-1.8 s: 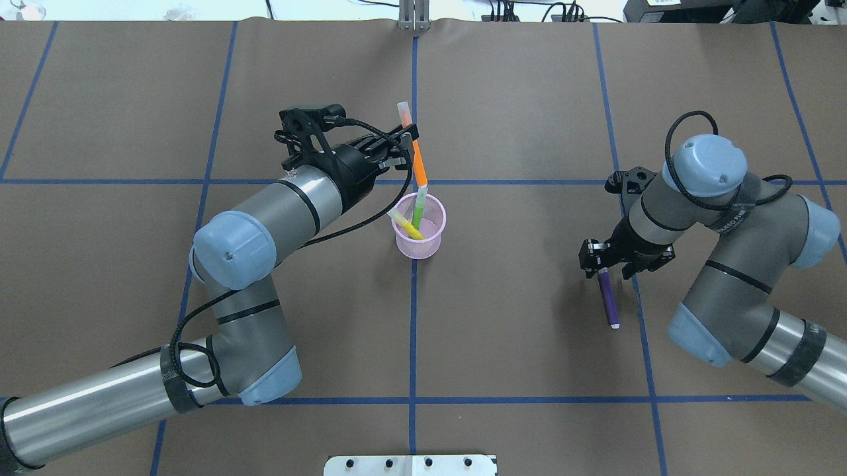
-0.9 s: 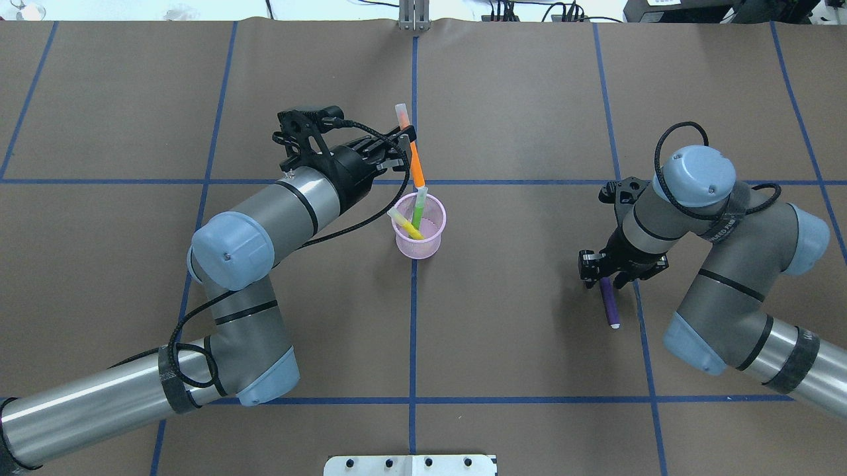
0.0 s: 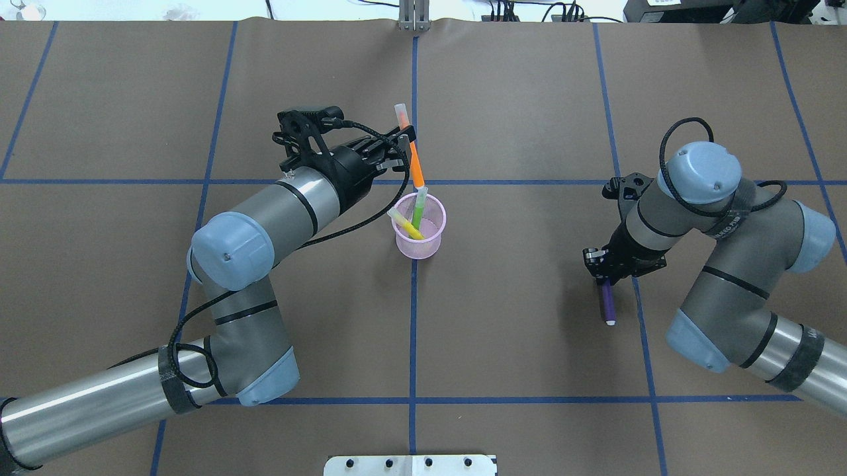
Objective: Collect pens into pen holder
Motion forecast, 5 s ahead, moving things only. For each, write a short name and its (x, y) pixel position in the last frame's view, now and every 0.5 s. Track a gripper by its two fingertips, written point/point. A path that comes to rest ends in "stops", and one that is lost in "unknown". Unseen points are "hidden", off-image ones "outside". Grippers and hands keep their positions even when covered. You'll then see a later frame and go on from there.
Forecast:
orange highlighter pen: (410, 145) (407, 149) (409, 162) (413, 179) (416, 193) (416, 217) stops
purple highlighter pen: (606, 287) (609, 245) (609, 217) (607, 198) (606, 182) (604, 169) (599, 137) (580, 95) (529, 90) (474, 129) (454, 157)
robot's left gripper: (404, 130)/(412, 131) (402, 132)/(410, 133) (407, 153)/(415, 153) (409, 169)/(417, 170) (411, 181)/(419, 182) (405, 178)/(436, 181) (399, 157)/(446, 161) (360, 120)/(409, 119) (274, 88)/(328, 82) (245, 95)/(298, 89) (238, 101)/(290, 95)
robot's right gripper: (598, 282)/(607, 282) (602, 244)/(611, 245) (601, 203)/(610, 204) (599, 186)/(608, 187) (595, 174)/(604, 176) (595, 151)/(604, 152) (588, 123)/(598, 125) (568, 81)/(578, 83) (524, 76)/(533, 77) (460, 131)/(470, 130) (441, 154)/(451, 153)

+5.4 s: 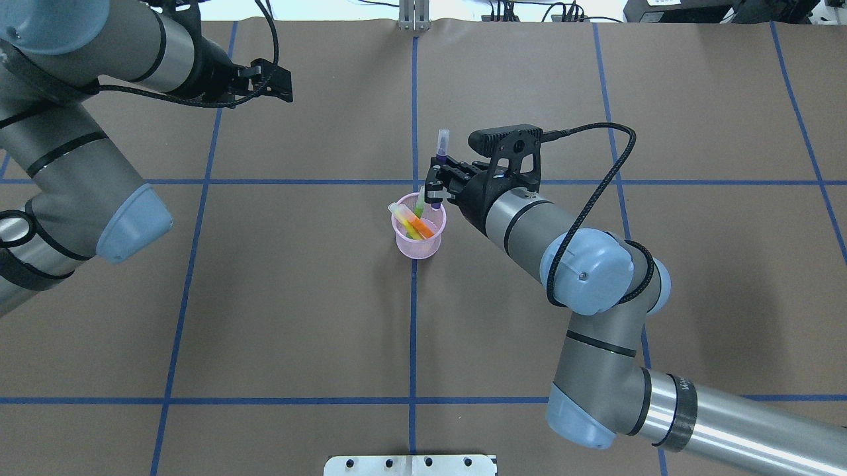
purple highlighter pen: (439, 169) (435, 188) (430, 206) (426, 215) stops
robot's left gripper: (237, 102)/(289, 96) (237, 103)/(289, 98) (237, 106)/(289, 100) (238, 106)/(290, 101) (217, 94)/(271, 90) (133, 81)/(192, 94) (63, 102)/(123, 117) (11, 129)/(72, 142) outside outside outside
robot's right gripper: (432, 165)/(442, 163) (430, 184)/(440, 183) (426, 193)/(436, 191) (408, 195)/(449, 188) (413, 183)/(465, 175) (523, 143)/(576, 144) (602, 154)/(654, 160) (676, 157)/(730, 161) (795, 137)/outside outside outside

